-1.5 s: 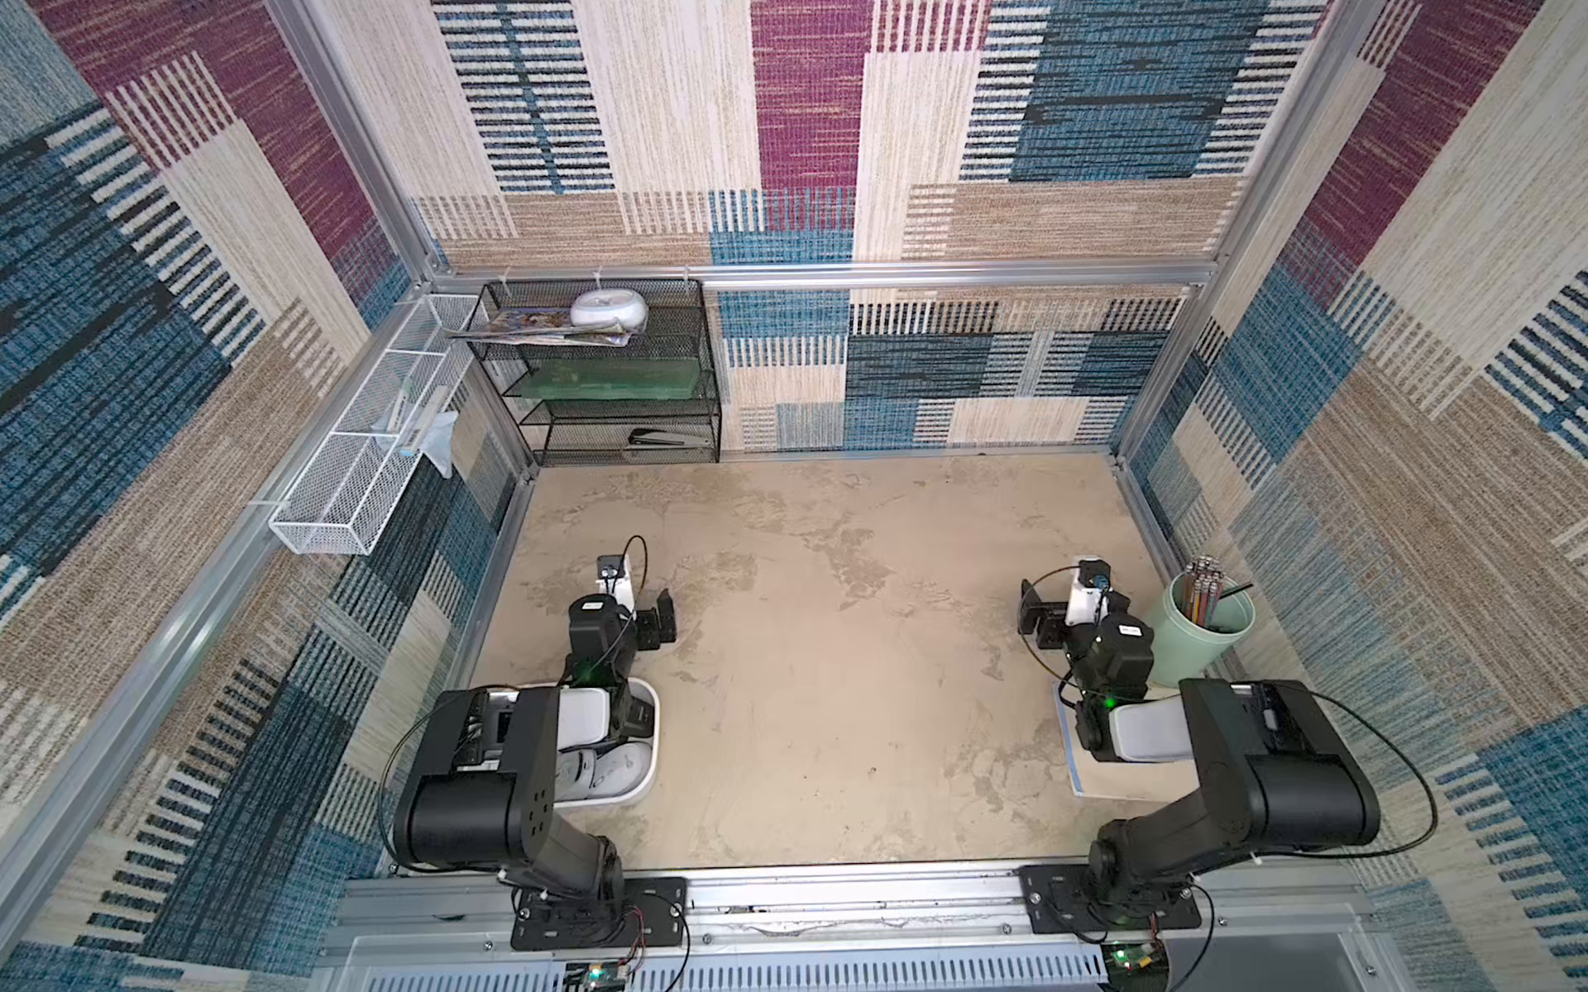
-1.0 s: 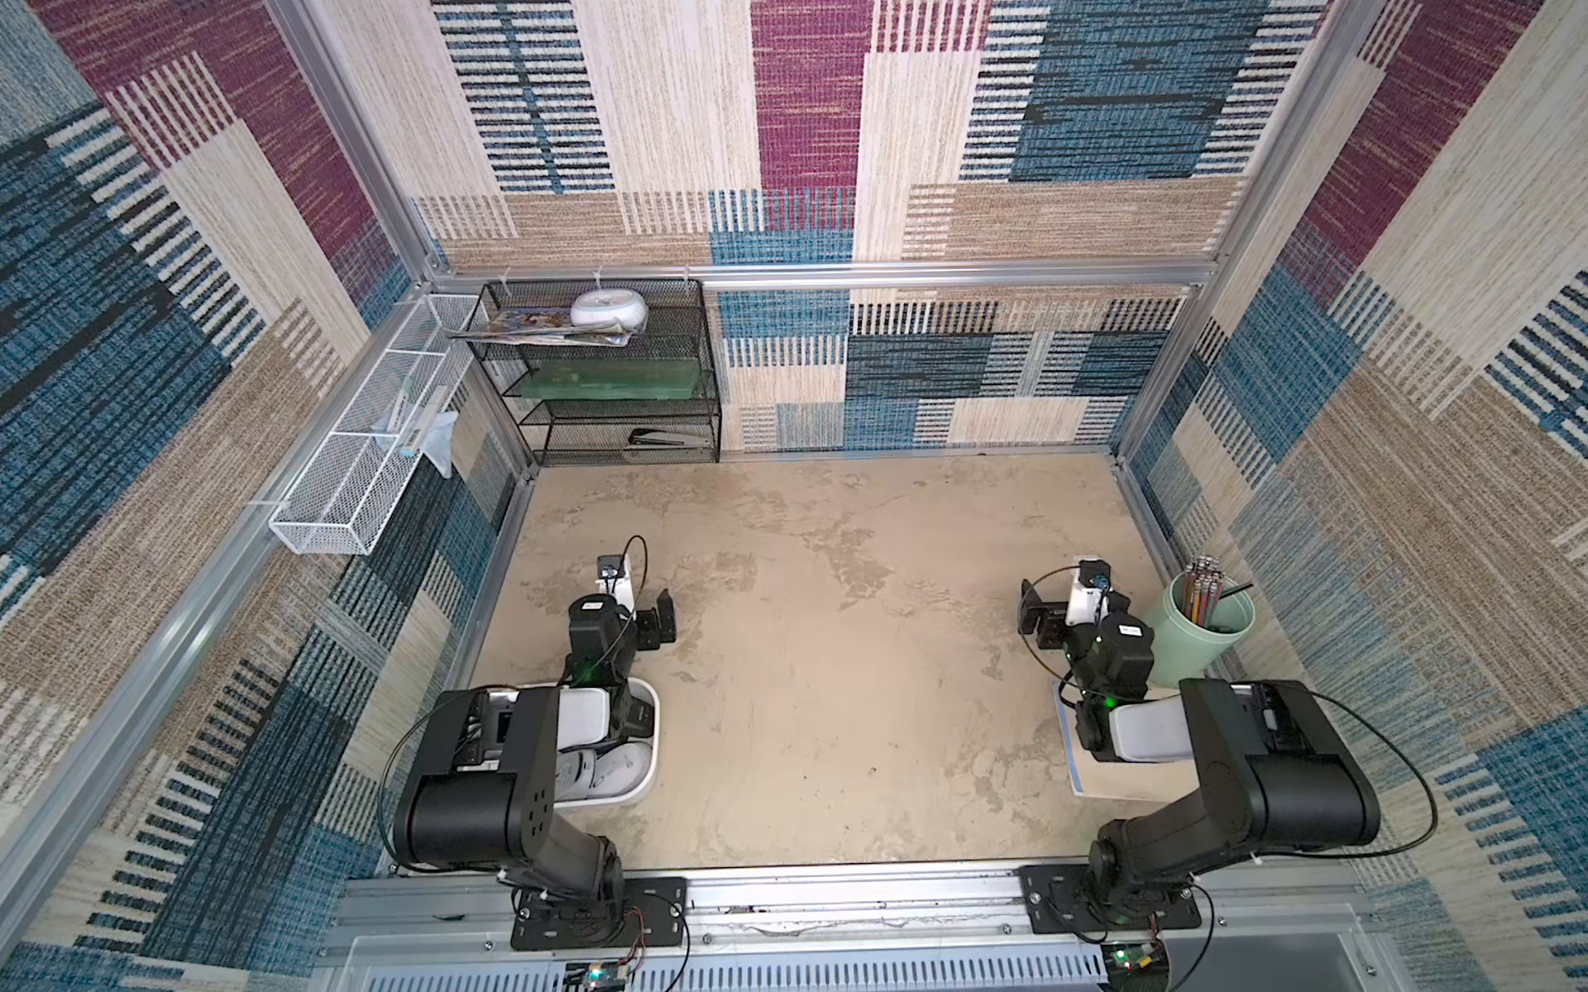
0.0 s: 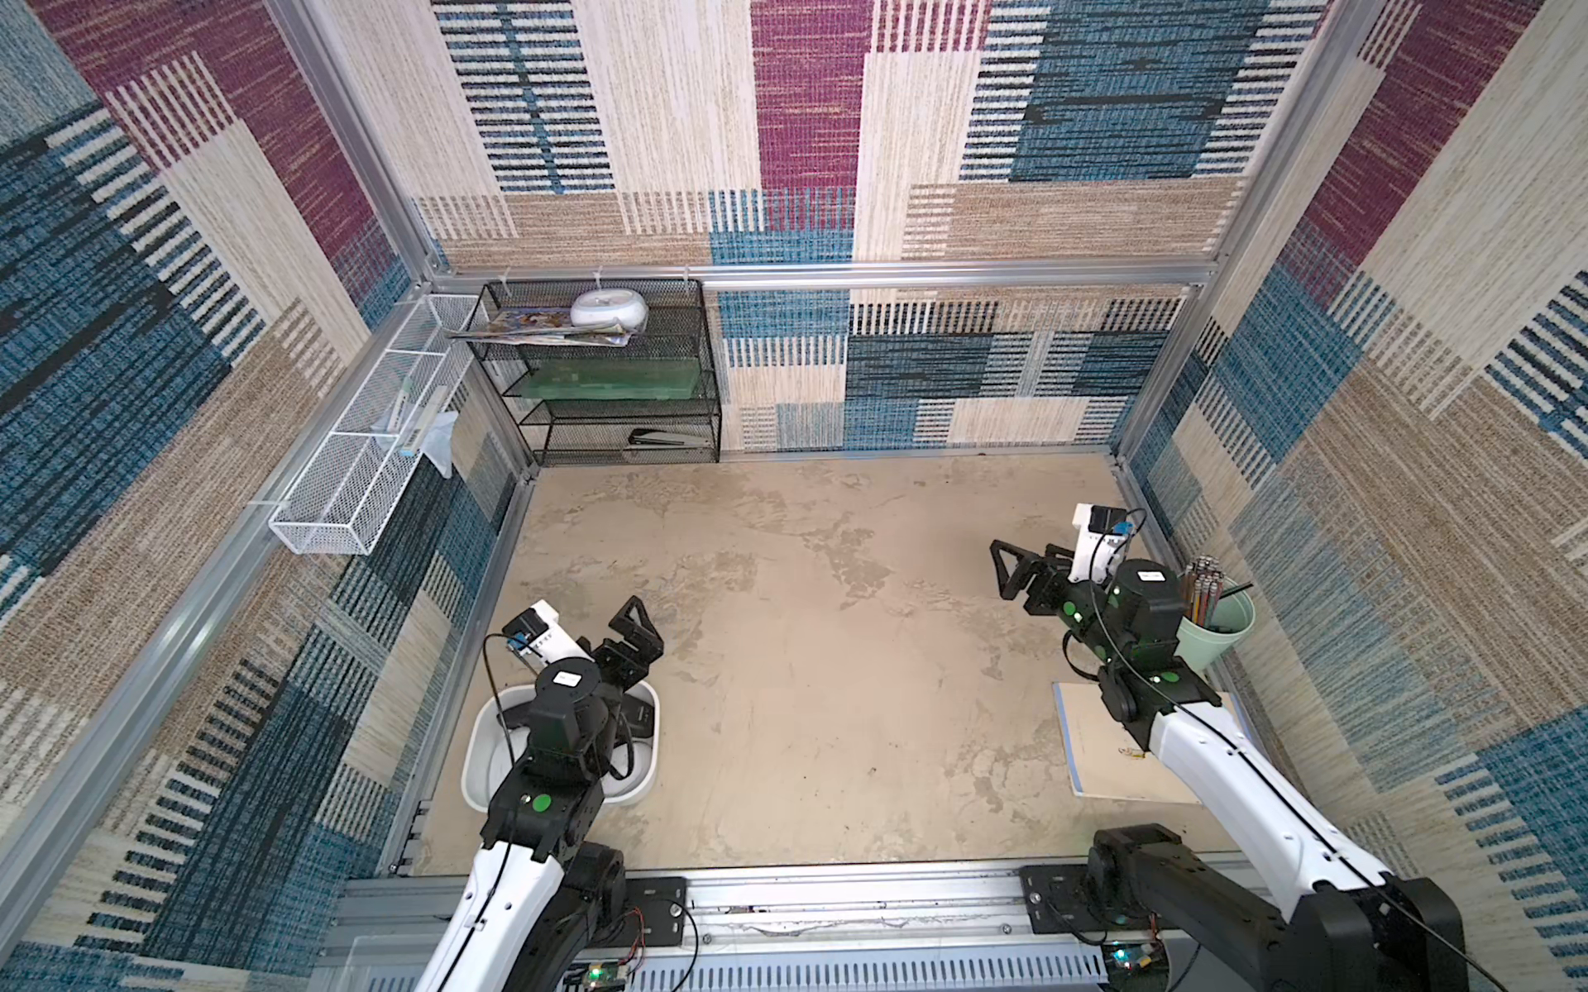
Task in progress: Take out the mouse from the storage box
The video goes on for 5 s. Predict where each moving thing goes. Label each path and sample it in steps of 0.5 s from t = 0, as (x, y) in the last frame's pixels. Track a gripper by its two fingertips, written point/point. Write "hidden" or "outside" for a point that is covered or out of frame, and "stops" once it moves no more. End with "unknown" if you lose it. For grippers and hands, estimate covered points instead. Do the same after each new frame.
white storage box: (563, 744) (563, 744) (563, 744) (577, 738) (629, 717) (680, 697) (692, 692) (692, 692) (734, 684) (788, 679) (836, 667)
large black mouse: (628, 717) (628, 717) (628, 717) (628, 717) hidden hidden (749, 670) (749, 670) (787, 665) (836, 658) (880, 646)
grey mouse: hidden hidden (561, 774) (575, 768) (625, 746) (676, 725) (692, 719) (692, 719) (734, 714) (789, 709) (837, 696)
slim black mouse: (528, 712) (528, 712) (528, 712) (541, 706) (561, 697) hidden (665, 660) (665, 660) (705, 655) (754, 651) (800, 639)
rounded black mouse: hidden hidden hidden hidden hidden hidden (715, 684) (715, 684) (754, 680) (804, 672) (849, 660)
white mouse: (509, 766) hidden hidden hidden hidden hidden (643, 707) (643, 707) (685, 702) (738, 697) (783, 682)
pale pink mouse: (615, 771) (615, 771) (615, 771) (628, 765) (676, 744) (725, 725) (739, 722) (739, 722) (782, 717) (835, 710) (882, 697)
robot's left gripper: (586, 638)/(637, 600) (641, 658)/(703, 630) (630, 693)/(694, 665) (655, 697)/(710, 673) (713, 675)/(762, 658) (784, 652)/(836, 643) (627, 664)/(681, 629) (597, 693)/(647, 647) (650, 689)/(697, 652) (706, 690)/(756, 663) (759, 668)/(811, 648)
robot's right gripper: (994, 543)/(1046, 547) (937, 611)/(993, 601) (885, 653)/(943, 631) (873, 662)/(931, 641) (876, 658)/(937, 652) (893, 655)/(955, 659) (868, 674)/(924, 668) (821, 701)/(871, 686) (821, 693)/(873, 681) (830, 682)/(882, 675) (867, 665)/(918, 668)

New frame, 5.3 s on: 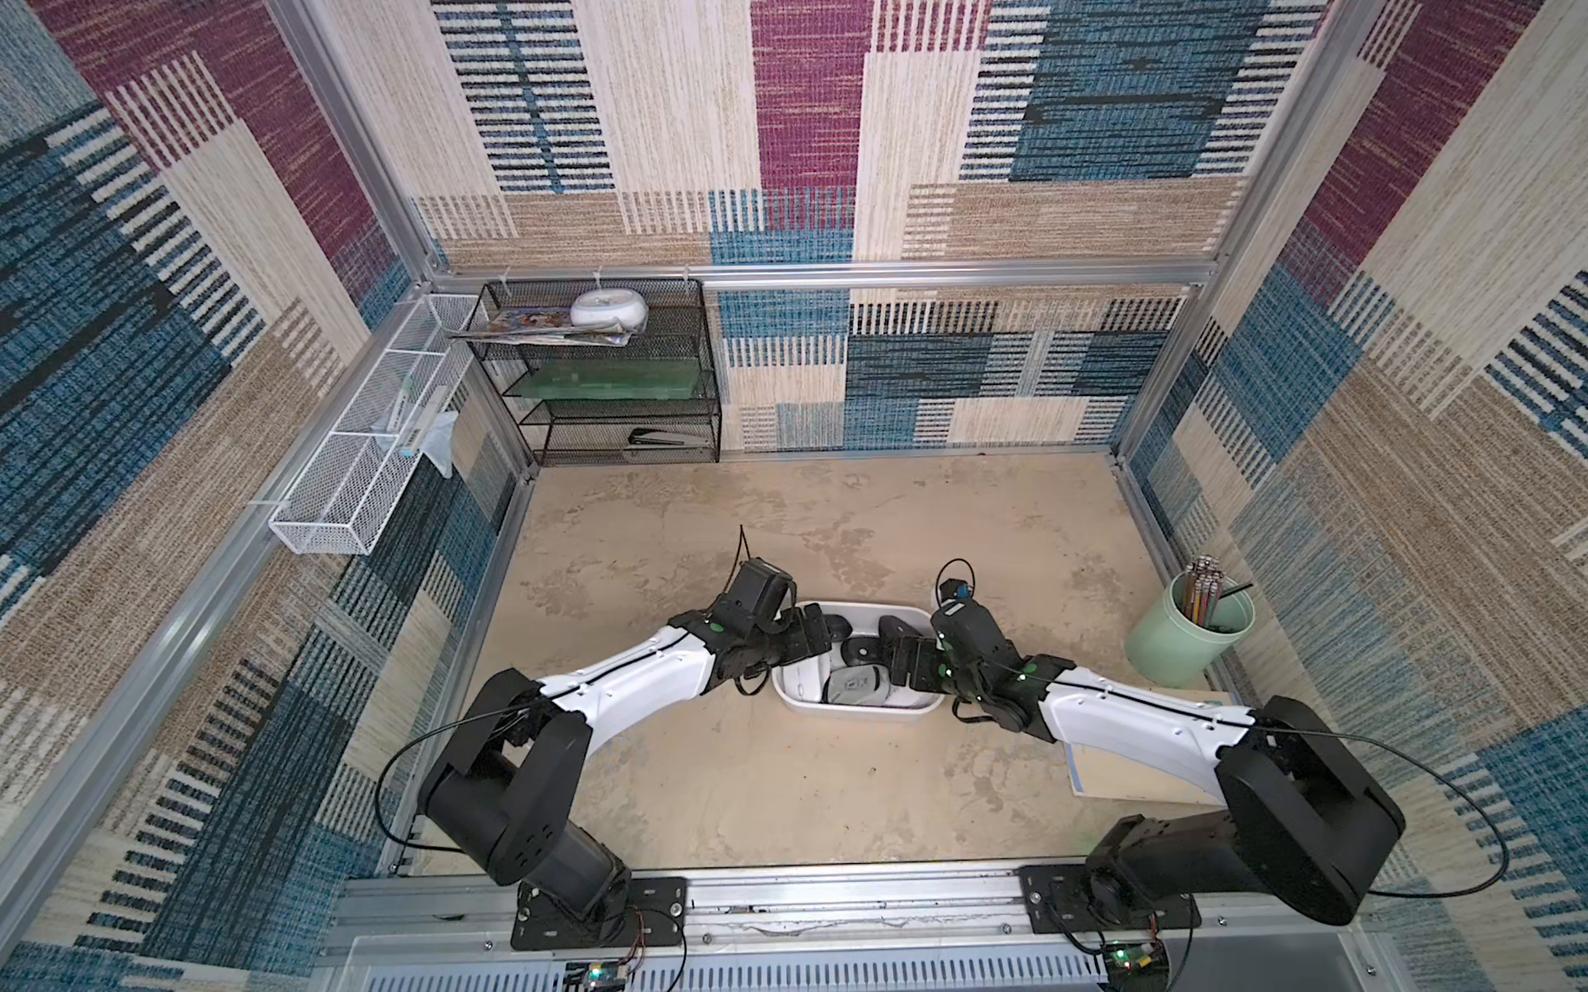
large black mouse: (901, 637) (903, 621) (903, 620) (903, 620) (903, 620) (903, 622) (903, 622) (921, 610) (960, 632) (968, 652) (964, 670)
robot's left gripper: (781, 652)/(833, 633) (783, 639)/(838, 621) (704, 649)/(766, 636) (675, 650)/(740, 645) (671, 651)/(736, 646) (672, 652)/(737, 647) (671, 652)/(736, 647) (674, 653)/(739, 647) stops
robot's right gripper: (884, 654)/(936, 659) (883, 630)/(937, 635) (902, 621)/(956, 612) (876, 632)/(923, 615) (882, 635)/(924, 618) (892, 624)/(910, 616) (895, 619)/(913, 611) (908, 600)/(928, 595) (955, 617)/(974, 617) (957, 642)/(974, 645) (953, 658)/(969, 662)

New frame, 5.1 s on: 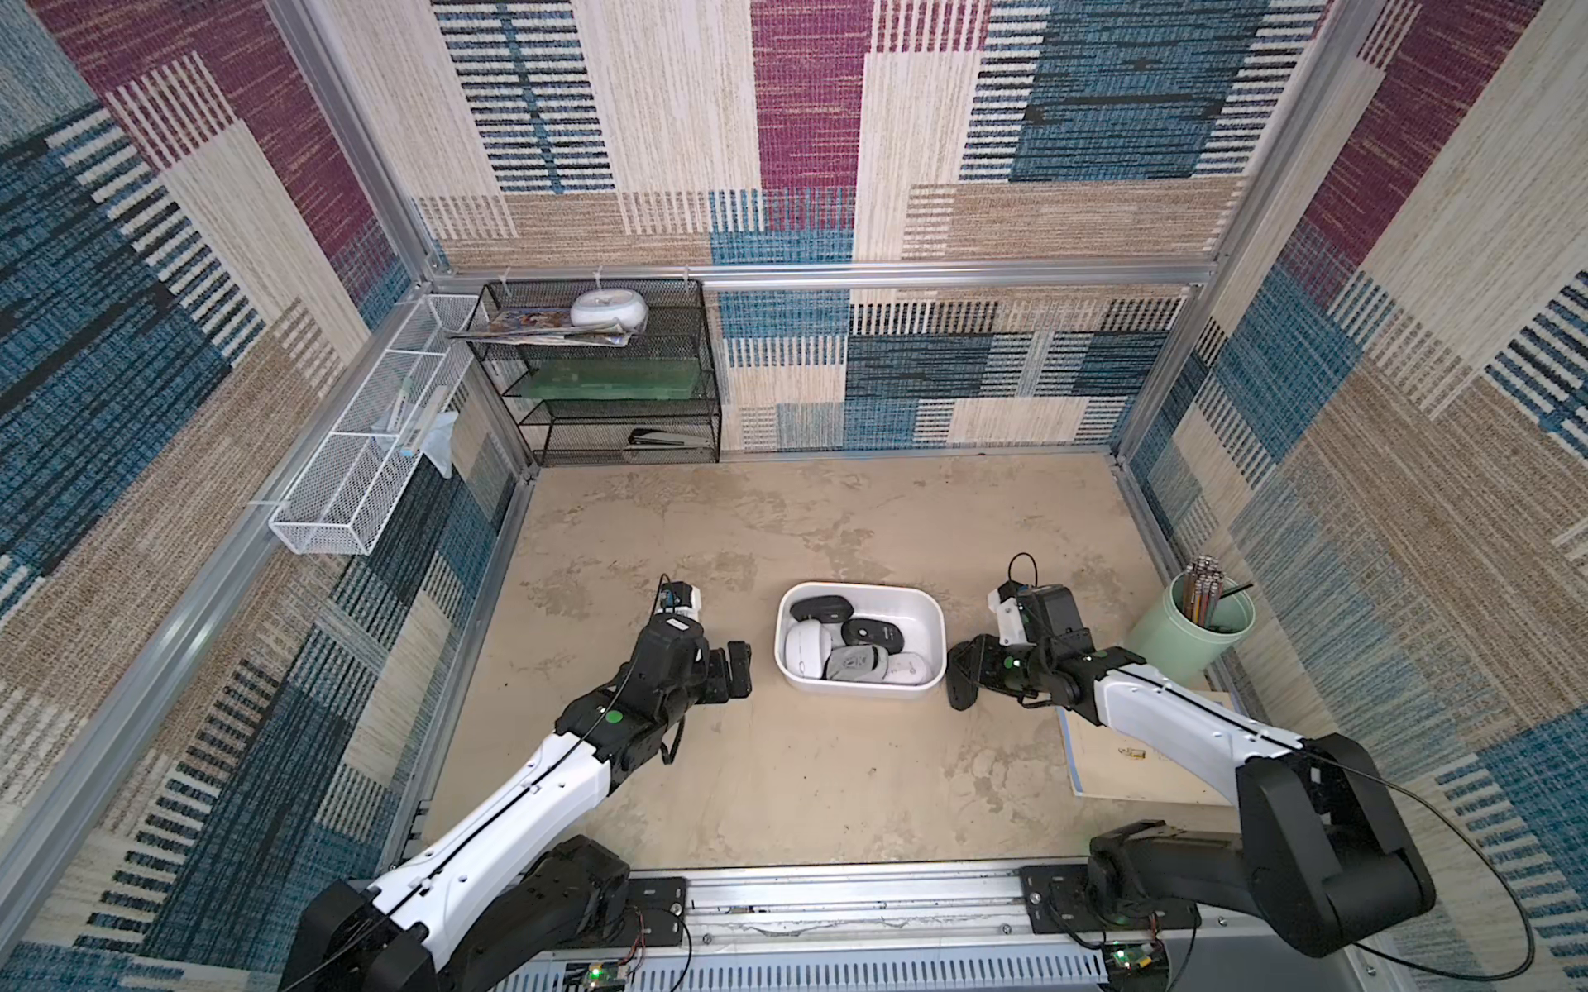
grey mouse: (856, 662) (856, 662) (856, 662) hidden hidden hidden (856, 662) (856, 662) (854, 660) (846, 654) (829, 638)
robot's left gripper: (684, 654)/(748, 650) (695, 647)/(757, 644) (747, 639)/(808, 638) (831, 655)/(896, 675) (850, 656)/(908, 677) (843, 657)/(892, 675) (837, 659)/(874, 672) (840, 653)/(868, 661) (838, 649)/(864, 656) (833, 643)/(853, 646) (818, 629)/(837, 627)
robot's right gripper: (953, 661)/(969, 666) (955, 655)/(986, 665) (963, 649)/(1012, 660) (954, 656)/(1002, 659) stops

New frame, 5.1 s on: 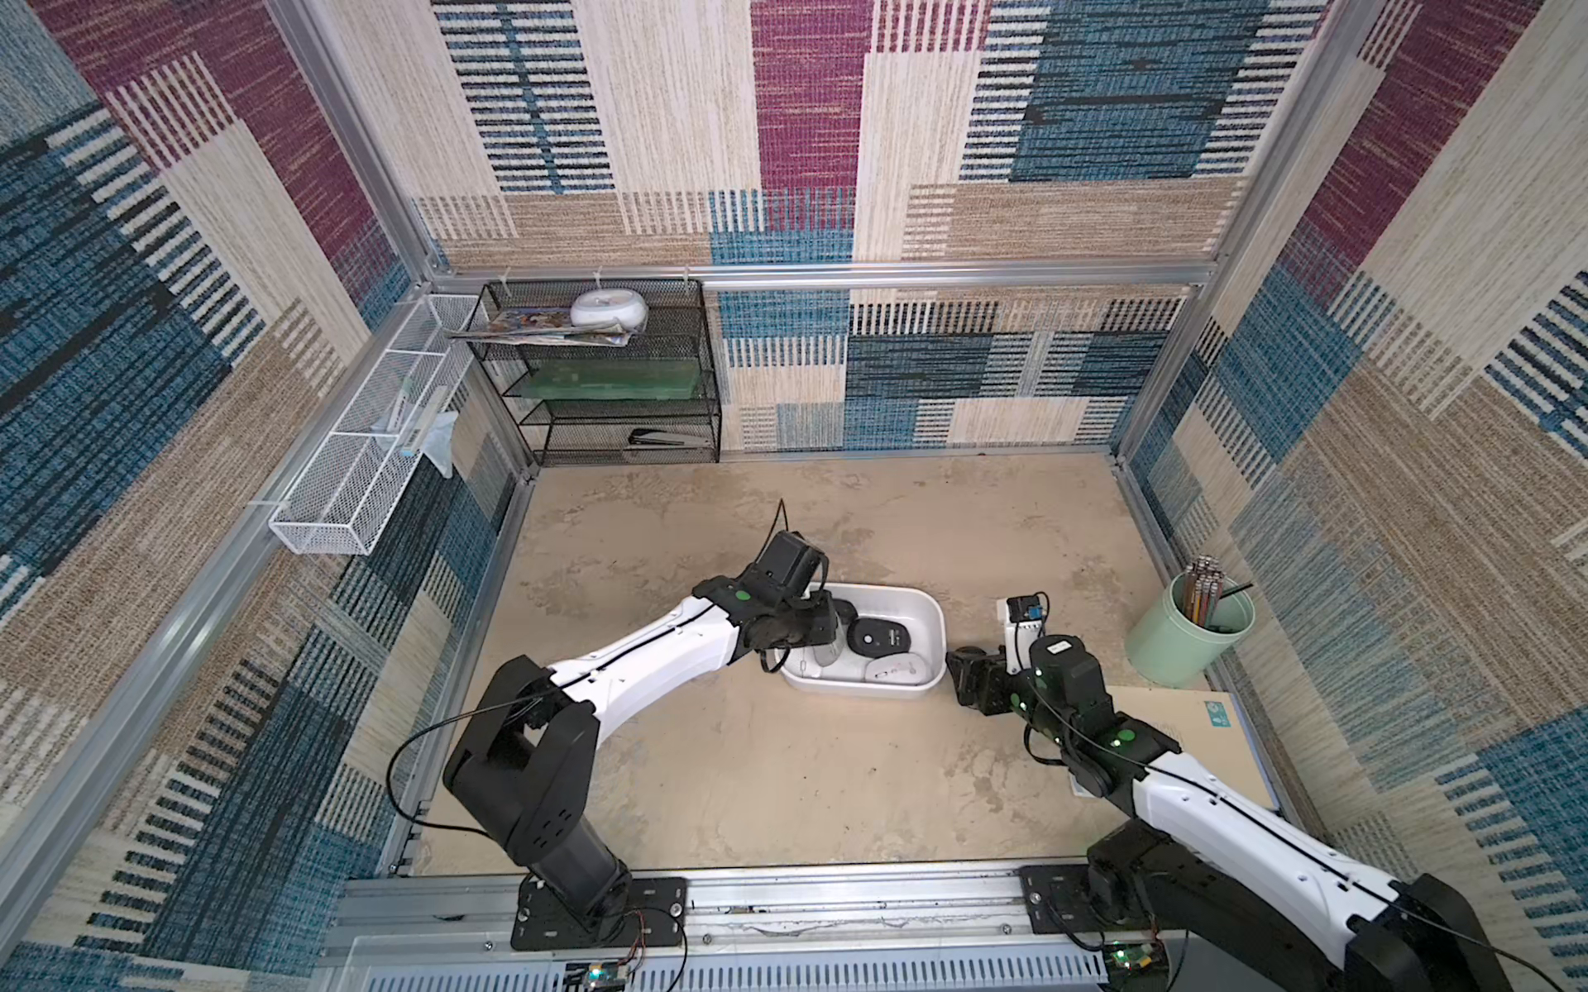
grey mouse: (826, 635) (797, 605) (747, 580) (733, 573) (736, 585) (733, 596) stops
robot's left gripper: (815, 625)/(835, 623) (783, 597)/(798, 589) (733, 580)/(741, 567) (722, 575)/(728, 562) (727, 594)/(734, 575) (706, 608)/(725, 573) (662, 641)/(702, 607) (650, 668)/(699, 642) stops
robot's right gripper: (948, 656)/(999, 650) (947, 656)/(998, 651) (947, 657)/(998, 651) (946, 656)/(998, 650) (945, 656)/(996, 650) (944, 651)/(995, 644) (903, 632)/(951, 618) (848, 623)/(888, 599) (825, 623)/(858, 599) (819, 628)/(846, 606) (815, 629)/(840, 605)

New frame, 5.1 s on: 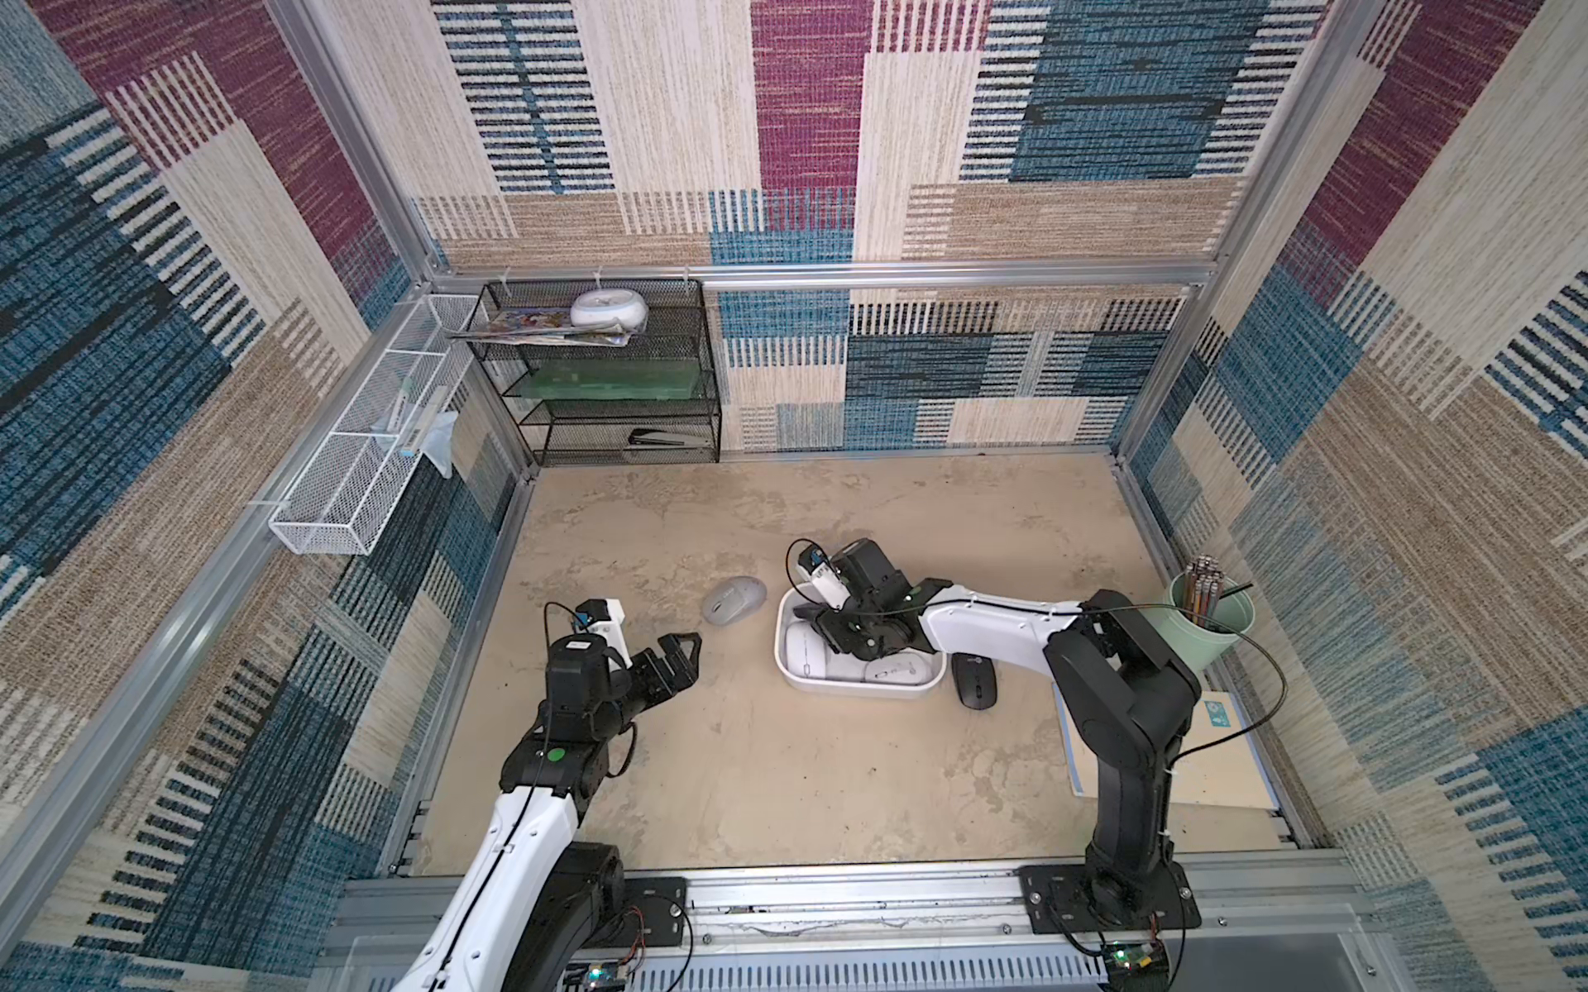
slim black mouse: (824, 615) (825, 618) (828, 621) (837, 627) (837, 628) (801, 654) (761, 674) (730, 689) hidden hidden (737, 684)
robot's left gripper: (649, 663)/(698, 639) (649, 664)/(698, 639) (649, 665)/(698, 640) (649, 665)/(698, 640) (647, 664)/(696, 639) (615, 669)/(666, 640) (562, 705)/(614, 665) (550, 719)/(603, 675) stops
robot's right gripper: (813, 627)/(838, 603) (813, 623)/(832, 603) (813, 622)/(830, 605) (822, 627)/(835, 613) (827, 616)/(842, 602) (782, 651)/(796, 633) (733, 665)/(746, 647) (724, 672)/(736, 653) (734, 669)/(745, 652) (731, 687)/(750, 654) (715, 699)/(746, 654)

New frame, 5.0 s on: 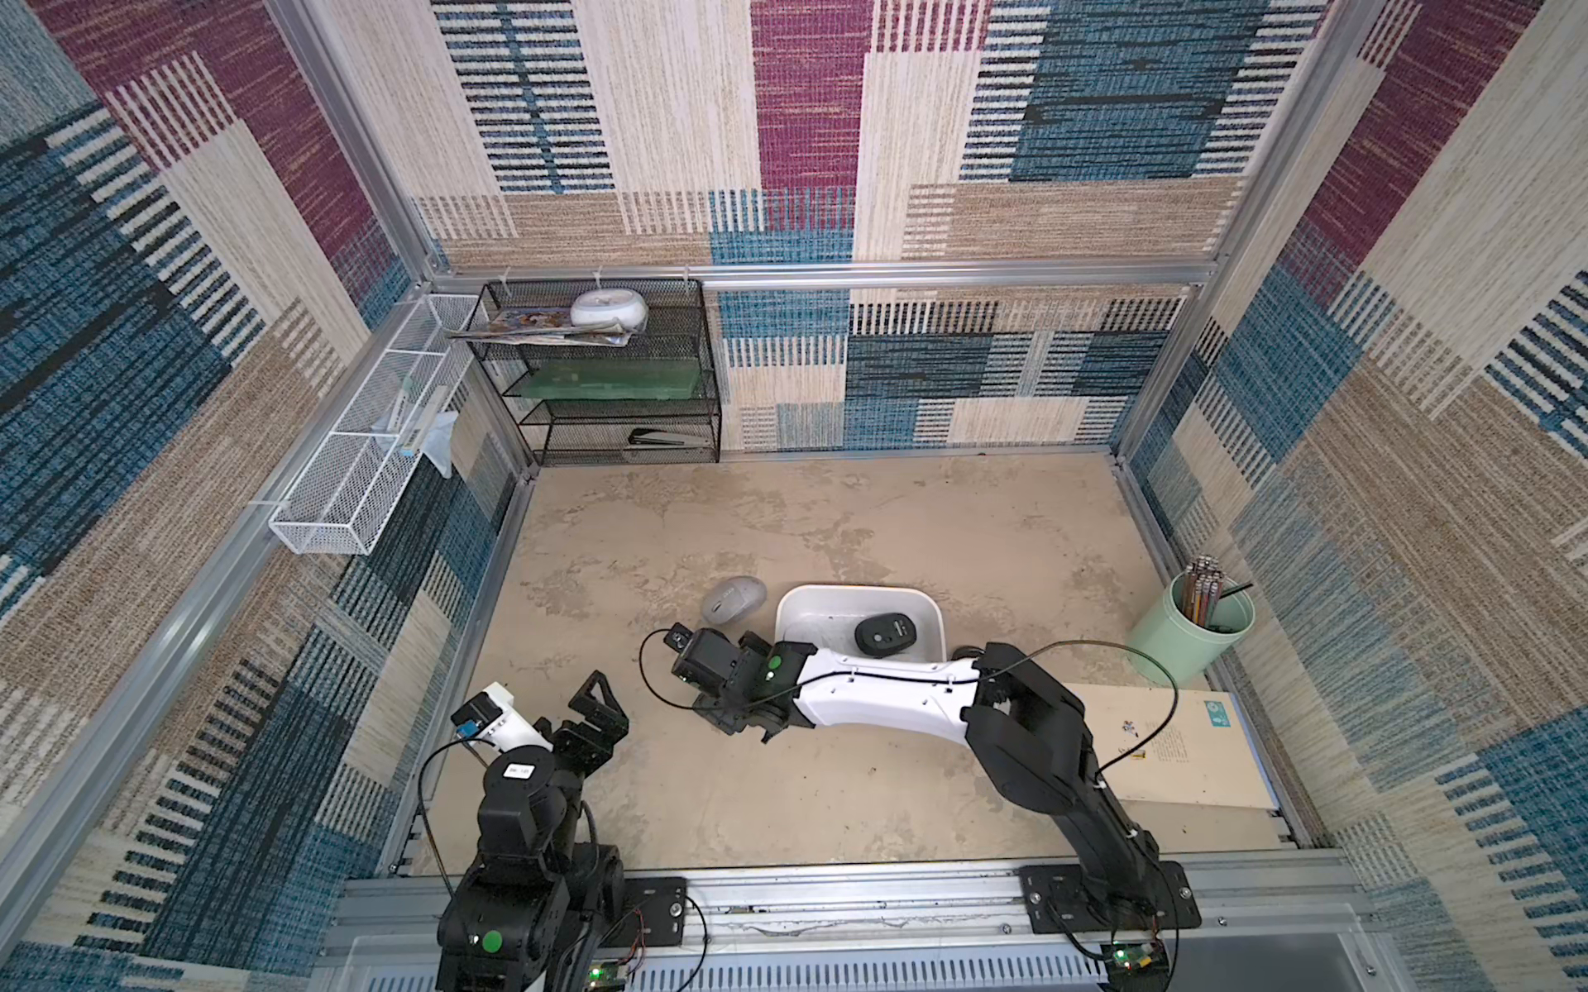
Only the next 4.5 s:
robot's left gripper: (547, 719)/(599, 674) (590, 680)/(643, 640) (694, 634)/(750, 610) (788, 622)/(847, 618) (844, 613)/(900, 637) (862, 615)/(912, 647) (861, 622)/(906, 645) (868, 632)/(902, 647) (879, 636)/(911, 651) (886, 645)/(905, 654)
robot's right gripper: (714, 699)/(746, 653) (766, 651)/(810, 614) (866, 626)/(912, 616) (925, 618)/(970, 620) (940, 616)/(983, 619) stops

